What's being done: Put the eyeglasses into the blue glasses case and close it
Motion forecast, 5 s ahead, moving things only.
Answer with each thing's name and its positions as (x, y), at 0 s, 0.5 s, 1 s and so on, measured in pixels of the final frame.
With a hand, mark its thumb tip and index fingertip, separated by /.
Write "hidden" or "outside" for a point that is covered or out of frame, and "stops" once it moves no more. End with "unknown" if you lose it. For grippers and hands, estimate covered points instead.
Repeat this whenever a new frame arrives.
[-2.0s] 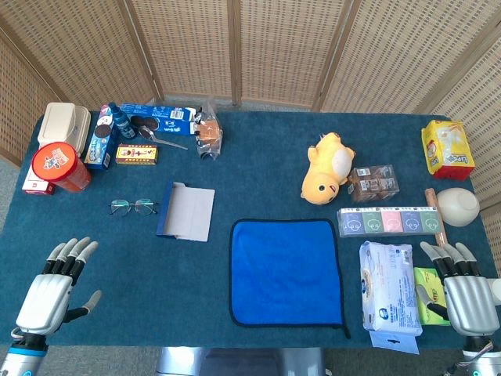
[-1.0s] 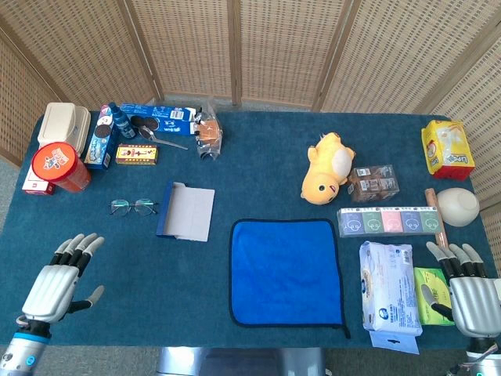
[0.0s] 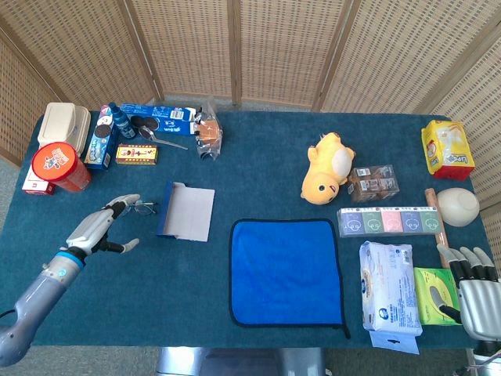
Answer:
blue glasses case: (186, 211) (186, 211) (188, 211) (192, 211) (196, 212) (197, 212) (198, 212) (199, 213) (205, 219) (207, 223) (207, 225)
left robot hand: (138, 240)/(139, 197) (153, 226)/(154, 184) (173, 215)/(173, 177) (188, 208)/(187, 173) (207, 203)/(207, 166) (214, 201)/(216, 162) (202, 197)/(201, 160) (209, 204)/(208, 168) (227, 207)/(227, 170) (240, 215)/(243, 178) (245, 224)/(251, 185)
right robot hand: (432, 287)/(438, 245) (435, 288)/(444, 247) (443, 291)/(453, 249) (451, 295)/(463, 252) (454, 296)/(467, 253) (457, 297)/(470, 254) (458, 298)/(470, 255) (462, 305)/(474, 262) (464, 305)/(480, 262) (467, 305)/(483, 262) (467, 304)/(484, 261)

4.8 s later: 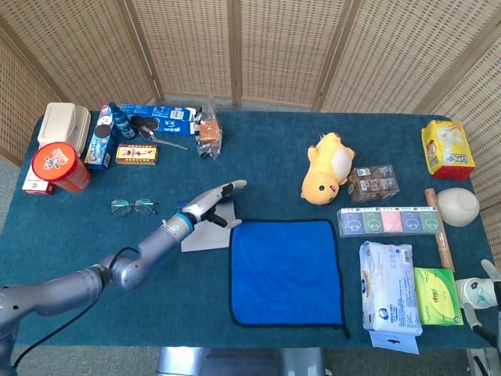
blue glasses case: (207, 225) (207, 224) (207, 224) (200, 226) (192, 229) stops
left robot hand: (241, 221)/(246, 183) (250, 229)/(258, 189) (252, 236)/(263, 196) (243, 242)/(254, 203) (235, 237)/(246, 195) (195, 225)/(210, 186) (151, 221)/(164, 189) (119, 219)/(129, 194) (132, 216)/(139, 196) (134, 217)/(139, 203) (132, 219)/(134, 210)
right robot hand: (467, 304)/(483, 261) (468, 305)/(485, 262) (470, 306)/(487, 263) (469, 306)/(486, 263) (464, 305)/(481, 262) (452, 298)/(465, 256) (446, 295)/(458, 253) (444, 294)/(456, 251) (450, 297)/(463, 254) (454, 299)/(469, 256) (455, 300)/(471, 257)

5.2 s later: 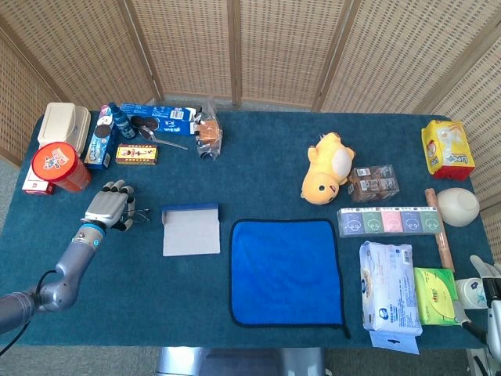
thin-framed eyeglasses: (128, 214) (129, 215) (155, 226) (179, 231) (187, 228) (186, 229) (186, 229) (186, 229) (187, 228) (193, 223) (193, 222)
left robot hand: (131, 220)/(132, 211) (134, 221)/(134, 212) (158, 231)/(164, 199) (182, 237)/(190, 204) (188, 233)/(196, 200) (188, 230)/(198, 189) (174, 229)/(189, 192) (179, 230)/(194, 195) (190, 228)/(204, 193) (196, 224)/(210, 188) (196, 222)/(209, 186)
right robot hand: (456, 301)/(472, 257) (456, 301)/(473, 257) (460, 303)/(476, 258) (463, 305)/(483, 262) (465, 305)/(486, 262) (468, 306)/(489, 262) (465, 305)/(486, 262) (469, 309)/(490, 265) (472, 311)/(495, 268) (474, 313)/(498, 269) (474, 312)/(499, 269)

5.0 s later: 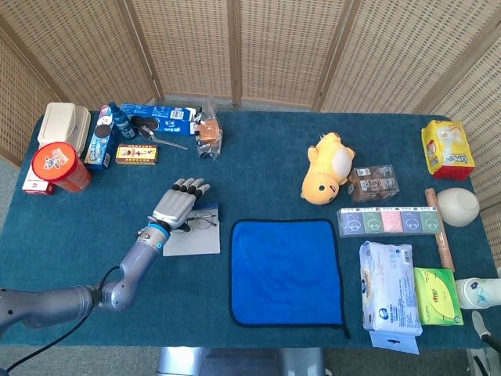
blue glasses case: (191, 230) (191, 230) (191, 230) (191, 230) (191, 230) (191, 231) (193, 237) (196, 244) (194, 253) (176, 268) (171, 275)
thin-framed eyeglasses: (193, 222) (193, 221) (192, 220) (194, 219) (195, 216) (195, 217) (196, 224) (200, 231) (201, 240) (182, 255) (177, 262)
left robot hand: (196, 222)/(209, 186) (189, 226)/(202, 191) (193, 220)/(204, 184) (195, 218)/(205, 182) (197, 216)/(207, 180) (201, 228)/(212, 192) (203, 242)/(217, 204) (215, 251)/(231, 214) (223, 263)/(241, 229) (198, 275)/(216, 239) (193, 282)/(211, 245)

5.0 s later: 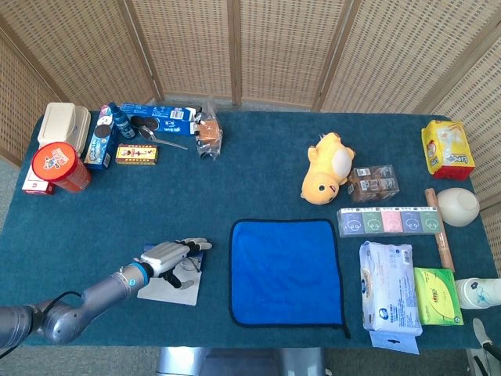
blue glasses case: (171, 275) (165, 285) (159, 293) (156, 297) (158, 303) (157, 315) (156, 320) stops
thin-framed eyeglasses: (177, 262) (170, 271) (164, 279) (162, 283) (163, 289) (163, 300) (161, 305) (160, 309) stops
left robot hand: (193, 282)/(211, 245) (187, 291)/(205, 253) (176, 296)/(191, 257) (162, 298)/(175, 258) (168, 306)/(182, 266) (170, 318)/(186, 277) (168, 325)/(185, 284) (166, 329)/(182, 287) (164, 324)/(181, 281) (148, 314)/(161, 274) (124, 328)/(135, 300)
right robot hand: (476, 319)/(499, 277) (468, 317)/(493, 274) (457, 311)/(477, 268) (454, 310)/(474, 266) (457, 311)/(478, 267) (461, 313)/(482, 269) (458, 313)/(481, 269) (458, 313)/(481, 269) (458, 313)/(481, 269) (446, 307)/(463, 262) (430, 302)/(442, 256)

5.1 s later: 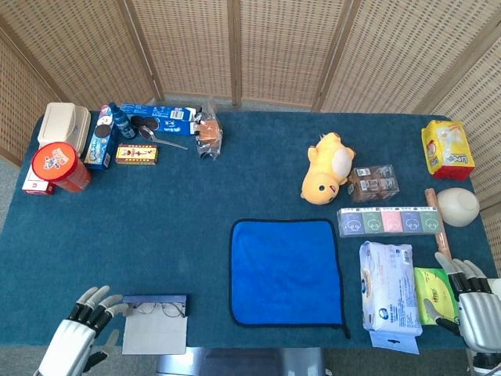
blue glasses case: (155, 324) (155, 324) (155, 324) (155, 324) (155, 324) (155, 324) (155, 324) (155, 324) (156, 323) (160, 316) (163, 310)
thin-framed eyeglasses: (160, 309) (160, 309) (160, 309) (160, 309) (160, 309) (160, 309) (160, 309) (160, 309) (160, 308) (164, 302) (168, 298)
left robot hand: (117, 331)/(128, 306) (112, 352)/(125, 312) (116, 365)/(129, 328) (122, 370)/(135, 330) (119, 367)/(133, 328) (120, 365)/(134, 327) (127, 362)/(141, 326) (133, 358)/(147, 324) (135, 353)/(149, 322) (136, 343)/(149, 311) (137, 334)/(149, 300)
right robot hand: (426, 300)/(436, 254) (425, 304)/(433, 258) (421, 305)/(426, 257) (428, 306)/(435, 259) (433, 307)/(441, 259) (438, 310)/(449, 261) (442, 312)/(456, 263) (448, 313)/(462, 265) (452, 316)/(467, 268) (454, 318)/(472, 272) (456, 318)/(476, 274)

